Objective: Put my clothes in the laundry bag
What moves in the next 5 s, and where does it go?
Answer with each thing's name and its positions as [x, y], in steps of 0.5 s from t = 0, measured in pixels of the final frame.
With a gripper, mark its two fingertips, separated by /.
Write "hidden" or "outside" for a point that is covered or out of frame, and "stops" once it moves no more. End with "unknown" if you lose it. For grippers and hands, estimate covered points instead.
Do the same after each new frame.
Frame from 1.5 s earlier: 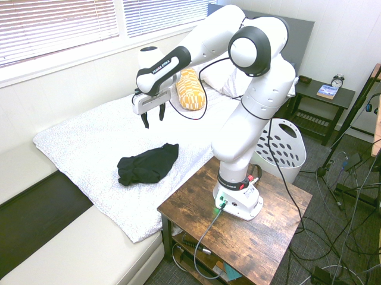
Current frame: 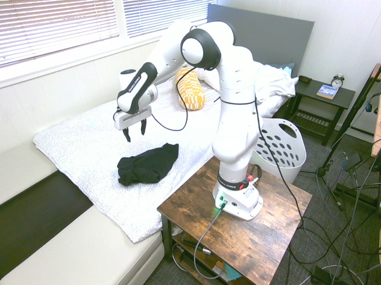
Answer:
black garment: [148, 166] [148, 166] [148, 166] [148, 166] [148, 166] [148, 166] [147, 165] [146, 165] [140, 159] [142, 139] [167, 110]
robot gripper: [129, 142]/[143, 135] [128, 157]/[141, 150] [133, 175]/[145, 165] [140, 179]/[148, 166] [140, 178]/[147, 167] [140, 178]/[145, 167] [138, 173]/[142, 166] [136, 168]/[139, 165] [127, 146]/[130, 145] [135, 113]/[138, 112] [162, 77]/[165, 76]

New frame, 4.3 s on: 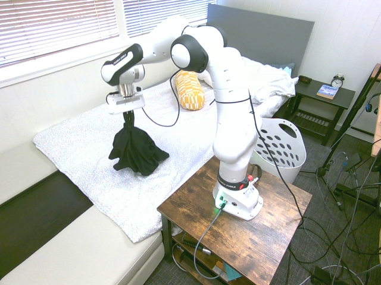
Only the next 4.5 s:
black garment: [136, 150] [154, 118] [196, 97] [236, 83] [275, 113] [286, 121] hidden hidden hidden hidden
robot gripper: [129, 127]/[132, 126] [148, 85]/[151, 84] [195, 65]/[197, 63] [239, 51]/[242, 49] [279, 79]/[280, 77] [291, 88]/[293, 84] [295, 102]/[296, 95] [258, 107]/[262, 99] [214, 110]/[222, 102] [179, 113]/[190, 105]

